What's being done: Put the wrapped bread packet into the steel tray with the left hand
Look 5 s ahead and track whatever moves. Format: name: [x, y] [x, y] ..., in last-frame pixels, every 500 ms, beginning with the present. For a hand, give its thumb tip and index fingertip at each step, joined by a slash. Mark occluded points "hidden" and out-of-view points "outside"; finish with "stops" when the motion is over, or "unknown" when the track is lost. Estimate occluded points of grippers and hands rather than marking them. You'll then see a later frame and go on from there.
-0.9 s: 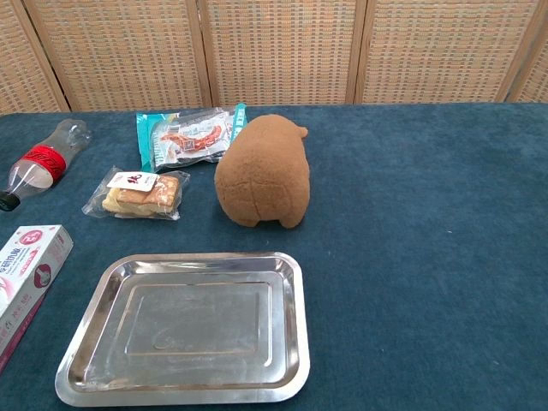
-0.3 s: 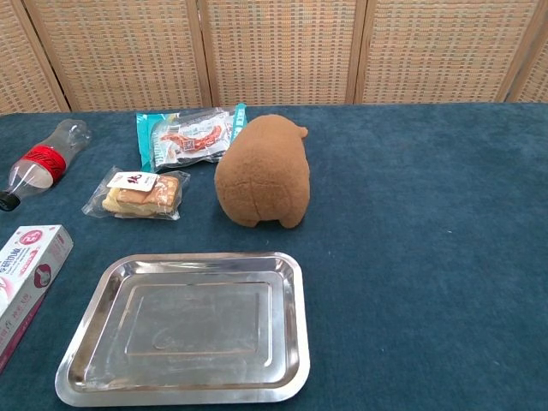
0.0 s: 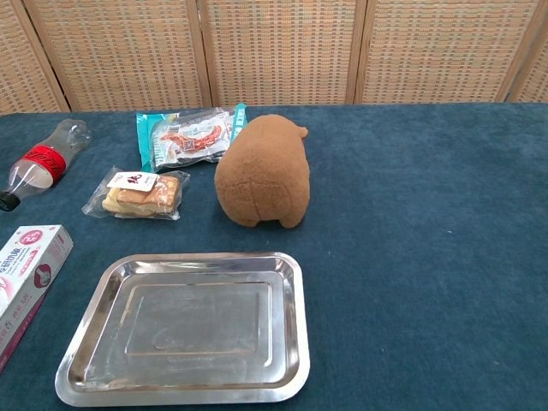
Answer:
wrapped bread packet: [139, 194] [139, 194] [139, 194] [139, 194] [139, 194] [140, 196] [147, 190] [171, 210] [194, 236] [196, 302] [188, 306]
left robot hand: outside outside [17, 188]/[58, 116] [66, 203]/[102, 139] [99, 213]/[130, 155] [121, 208]/[140, 169] [131, 197]/[151, 164] [153, 216]/[177, 179] [166, 241]/[201, 199] [161, 300]/[216, 220] [61, 228]/[122, 130]

